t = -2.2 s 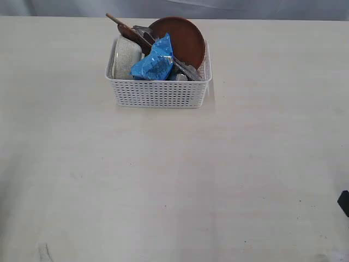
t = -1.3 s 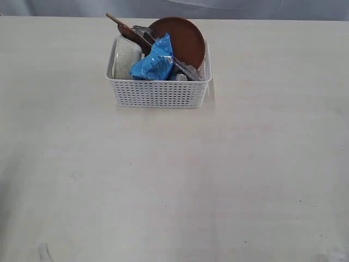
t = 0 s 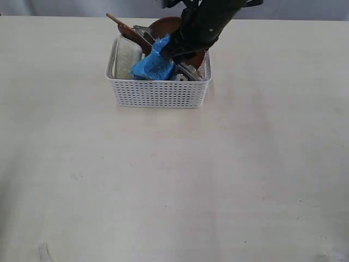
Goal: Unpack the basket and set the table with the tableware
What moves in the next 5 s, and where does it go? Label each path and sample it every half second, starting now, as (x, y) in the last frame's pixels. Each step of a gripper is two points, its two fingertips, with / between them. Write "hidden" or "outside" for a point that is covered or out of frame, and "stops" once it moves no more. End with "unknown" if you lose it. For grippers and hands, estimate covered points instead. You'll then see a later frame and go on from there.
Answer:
metal fork: (166, 52) (168, 52) (172, 46) (184, 32) (210, 35) (237, 69) (242, 97) (241, 108) (241, 109) (243, 107) (249, 99)
metal table knife: (168, 55) (169, 54) (173, 48) (184, 33) (210, 36) (238, 71) (243, 99) (241, 109) (239, 109) stops
blue chip bag: (155, 63) (158, 63) (162, 64) (165, 65) stops
pale ceramic bowl: (128, 61) (130, 61) (133, 62) stops
shiny metal cup: (185, 77) (187, 77) (189, 77) (193, 75) stops
robot's right gripper: (173, 61)/(188, 51) (170, 76)/(188, 61) (182, 70)/(185, 66) (189, 45)/(191, 42) (198, 32)/(201, 30) (246, 85)/(249, 85) (242, 116)/(245, 116) (237, 117)/(254, 117) (244, 109)/(261, 106) (241, 116)/(256, 109) (250, 120)/(253, 119)

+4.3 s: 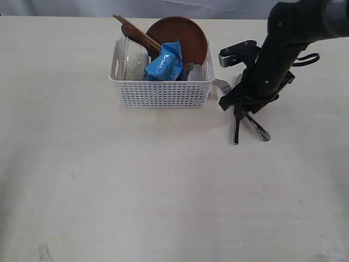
metal fork: (241, 110) (247, 102) (253, 93) (225, 132) (192, 172) (180, 169) (172, 166) (168, 166) stops
robot's right gripper: (238, 117)/(253, 110) (248, 118)/(251, 117) (254, 102)/(257, 101) (252, 143)/(256, 143) (185, 178)/(189, 178) (175, 168)/(179, 169) (170, 172)/(174, 173) (158, 164)/(180, 165) (232, 118)/(255, 114) (227, 122)/(247, 122) (226, 123)/(246, 123)

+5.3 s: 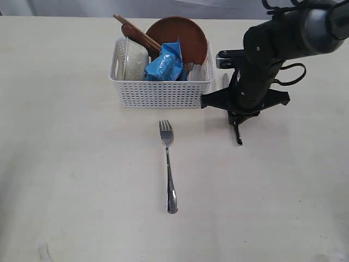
metal table knife: (232, 109) (247, 110) (242, 153) (188, 156) (145, 159) (143, 161) (141, 163) (140, 164) (141, 164) (143, 167) (147, 168)
robot's right gripper: (233, 123)/(239, 123) (247, 122)/(254, 121) (245, 164)/(252, 164) (174, 175)/(181, 175) (147, 167)/(153, 168) (156, 170)/(159, 171) (122, 168)/(145, 169) (129, 170)/(146, 166) (133, 176)/(150, 171) (137, 176)/(143, 174) (150, 175)/(157, 175)

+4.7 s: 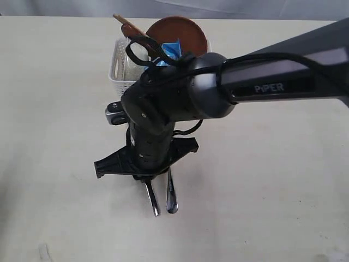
metal table knife: (145, 169) (148, 167) (152, 166) (155, 165) (158, 168) stops
brown round plate: (177, 44) (177, 44) (177, 44) (177, 44) (177, 44) (177, 44) (177, 44) (177, 44) (175, 43) (174, 42) (177, 34)
blue chip bag: (165, 65) (165, 65) (165, 65) (165, 65) (165, 65) (165, 65) (165, 65) (165, 65) (159, 63) (153, 60) (152, 58)
white perforated basket: (162, 74) (162, 74) (162, 74) (162, 74) (162, 74) (162, 74) (162, 74) (162, 74) (158, 71) (154, 67) (153, 65)
pale ceramic bowl: (135, 62) (135, 62) (135, 62) (135, 62) (135, 62) (135, 62) (135, 62) (135, 62) (133, 57) (131, 53) (132, 51)
pair of wooden chopsticks: (147, 39) (147, 39) (147, 39) (147, 39) (147, 39) (147, 39) (147, 39) (147, 39) (149, 36) (150, 33) (154, 31)
dark wooden spoon: (149, 49) (149, 49) (149, 49) (149, 49) (149, 49) (149, 49) hidden (149, 49) (150, 44) (151, 40) (154, 38)
shiny metal cup: hidden hidden hidden (193, 75) (193, 75) (193, 75) hidden (193, 75) (187, 75) (182, 75) (180, 75)
robot's right gripper: (142, 177)/(148, 176) (152, 177)/(158, 177) (154, 174)/(161, 173) (151, 172)/(158, 172) (155, 176)/(162, 176) (143, 174)/(166, 173) (132, 100)/(158, 98) (158, 18)/(191, 21) (182, 36)/(202, 19) (191, 38)/(197, 31) (195, 24)/(199, 20)

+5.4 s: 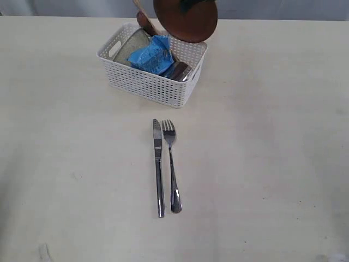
brown round plate: (185, 13) (232, 0) (245, 44) (247, 76) (240, 87) (245, 94) (242, 97) (237, 97) (233, 97) stops
robot's right gripper: outside outside (293, 34)/(300, 35) (269, 77)/(274, 79) (267, 91)/(272, 93) (266, 97)/(280, 101) (266, 93)/(284, 97) (259, 101)/(276, 105) (251, 94)/(267, 99) (200, 42)/(230, 47) (141, 40)/(171, 46)

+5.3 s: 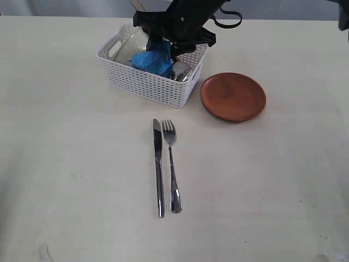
blue chip bag: (153, 61) (184, 62) (214, 63) (245, 64) (230, 65) (222, 68) (226, 80) (231, 91) stops
pale ceramic bowl: (133, 51) (136, 53) (139, 55) (142, 57) stops
pair of wooden chopsticks: (156, 31) (156, 33) (155, 36) stops
robot's right gripper: (146, 50)/(168, 55) (158, 44)/(158, 44) (195, 15)/(196, 15) (249, 48)/(250, 48) (235, 50)/(236, 50) (227, 55)/(227, 55) (221, 58)/(239, 59) (244, 65)/(266, 64) (231, 80)/(234, 79) (249, 96)/(249, 96) (227, 53)/(244, 50)

